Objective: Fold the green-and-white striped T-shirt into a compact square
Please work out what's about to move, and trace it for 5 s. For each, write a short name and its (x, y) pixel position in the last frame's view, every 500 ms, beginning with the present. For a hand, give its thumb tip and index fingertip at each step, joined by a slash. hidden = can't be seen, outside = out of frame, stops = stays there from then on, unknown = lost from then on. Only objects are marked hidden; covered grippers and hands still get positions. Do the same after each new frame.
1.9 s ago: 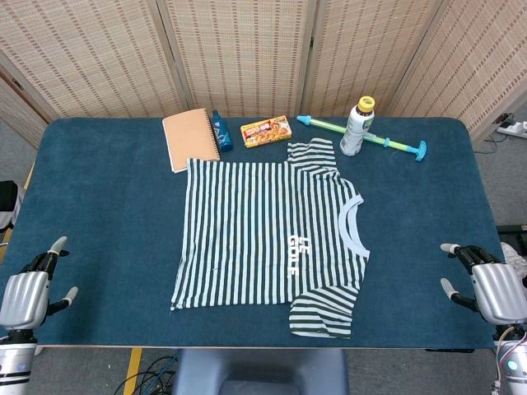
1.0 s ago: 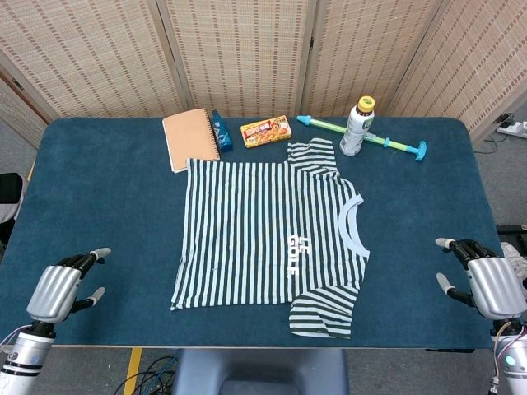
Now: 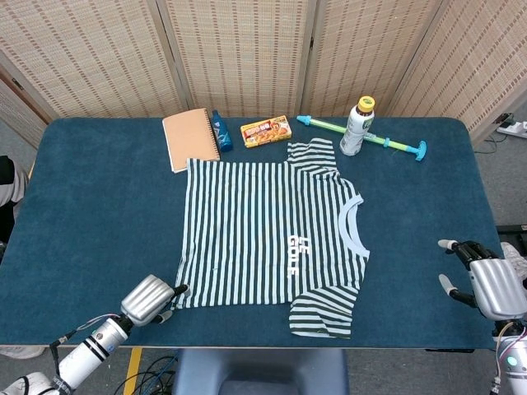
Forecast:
left robot hand: (171, 313)/(188, 294) (181, 309)/(198, 289) (188, 303)/(203, 287) (194, 297)/(203, 289) (198, 294)/(204, 291) (197, 295)/(203, 292) (196, 295)/(202, 293) (195, 295)/(200, 293) (193, 295)/(199, 293) stops
right robot hand: (441, 276)/(439, 243) (443, 277)/(441, 243) (444, 278)/(443, 244) (445, 278)/(445, 244) (430, 280)/(426, 247) (391, 303)/(381, 278) (374, 308)/(366, 288) (361, 310)/(354, 293) (356, 306)/(348, 291) (350, 303)/(342, 290) (345, 300)/(338, 291)

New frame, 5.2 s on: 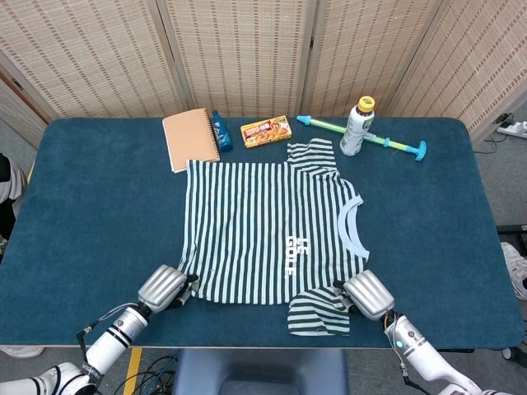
green-and-white striped T-shirt: (273, 237) (267, 242) (254, 261) (250, 278) (249, 289) (249, 288) (251, 274) (250, 268) stops
left robot hand: (190, 292)/(196, 290) (171, 296)/(176, 293) (147, 319)/(153, 315) (136, 344)/(142, 339) (128, 356)/(135, 351) (135, 341)/(141, 337) (154, 292)/(159, 289) (163, 265)/(168, 262) (165, 249)/(170, 246) (166, 243)/(171, 240) (164, 239)/(169, 236)
right robot hand: (343, 299)/(337, 292) (340, 307)/(332, 299) (346, 329)/(337, 320) (357, 345)/(348, 336) (362, 356)/(354, 347) (361, 348)/(353, 339) (348, 316)/(340, 307) (338, 288)/(329, 279) (331, 274)/(322, 266) (329, 269)/(320, 261) (328, 264)/(319, 256)

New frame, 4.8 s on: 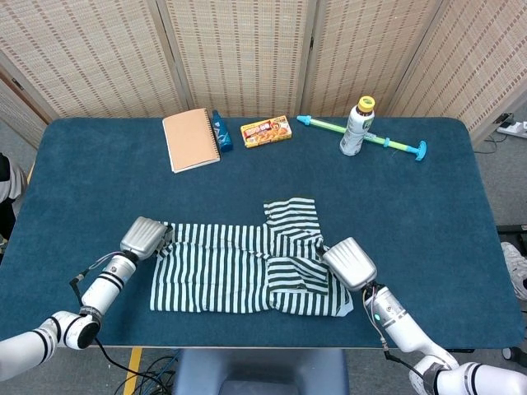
left robot hand: (165, 241)/(170, 239) (162, 235)/(167, 231) (160, 229)/(166, 224) (159, 228)/(167, 197) (151, 228)/(158, 188) (146, 228)/(152, 188) (140, 226)/(145, 185) (135, 227)/(139, 185) (135, 229)/(139, 187) (134, 231)/(137, 190) (133, 233)/(137, 192)
right robot hand: (328, 267)/(319, 258) (328, 261)/(319, 252) (328, 257)/(319, 248) (329, 250)/(321, 241) (328, 241)/(320, 232) (327, 236)/(319, 226) (326, 235)/(312, 197) (322, 225)/(309, 178) (331, 238)/(319, 194) (328, 267)/(316, 243) (329, 274)/(317, 255)

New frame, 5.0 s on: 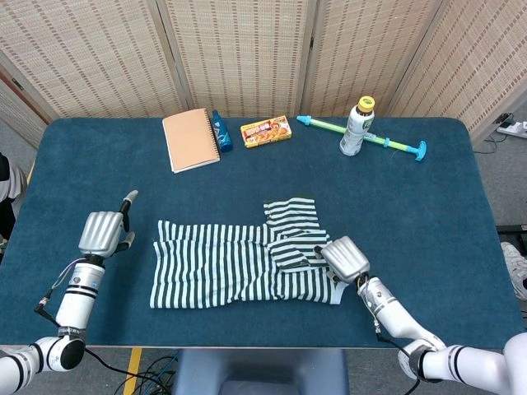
left robot hand: (133, 233)/(137, 192) (131, 234)/(134, 192) (132, 234)/(136, 193) (131, 234)/(135, 193) (129, 234)/(133, 193) (126, 236)/(129, 194) (125, 237)/(127, 196) stops
right robot hand: (329, 274)/(317, 255) (327, 269)/(316, 252) (325, 265)/(316, 250) (321, 255)/(315, 247) (315, 230)/(310, 221) (311, 212)/(306, 199) (310, 205)/(305, 190) (308, 205)/(302, 191) (305, 208)/(300, 195) (305, 209)/(300, 199) (306, 212)/(302, 203)

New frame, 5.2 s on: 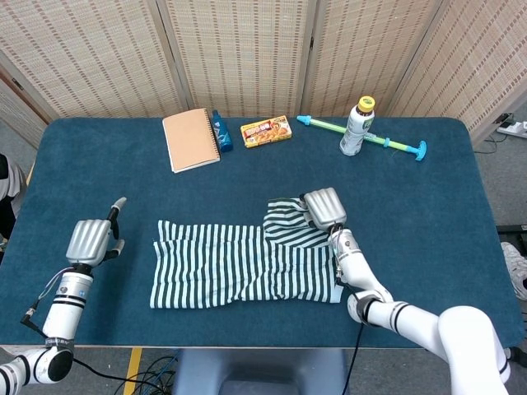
left robot hand: (123, 240)/(125, 198) (125, 241)/(127, 199) (126, 242)/(129, 200) (124, 242)/(128, 200) (122, 243)/(126, 200) (119, 245)/(123, 203) (123, 245)/(128, 203) (128, 242)/(135, 201) (152, 254)/(162, 230) (158, 255)/(169, 235) (162, 257)/(172, 236)
right robot hand: (307, 215)/(302, 205) (315, 238)/(309, 229) (319, 254)/(309, 243) (317, 254)/(297, 231) (309, 239)/(292, 216) (298, 246)/(283, 228) (295, 259)/(284, 248) (317, 246)/(301, 223) (336, 241)/(322, 218) (342, 240)/(329, 218) (345, 241)/(333, 218)

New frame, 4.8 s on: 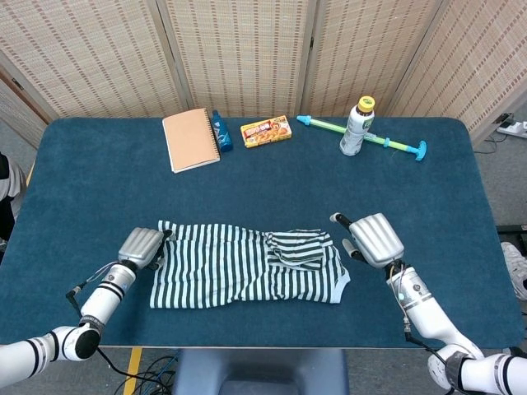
left robot hand: (163, 259)/(174, 239) (161, 253)/(170, 233) (166, 249)/(171, 236) (164, 239)/(167, 230) (158, 232)/(163, 217) (152, 235)/(159, 197) (152, 252)/(169, 222) (148, 260)/(167, 236) (151, 264)/(171, 241) (154, 264)/(177, 241) (157, 265)/(179, 243)
right robot hand: (344, 241)/(332, 218) (346, 240)/(333, 218) (347, 240)/(334, 218) (347, 240)/(335, 217) (348, 239)/(335, 216) (349, 238)/(337, 215) (353, 235)/(340, 211) (354, 237)/(342, 213) (355, 237)/(343, 213) (356, 236)/(345, 213) (358, 236)/(347, 212)

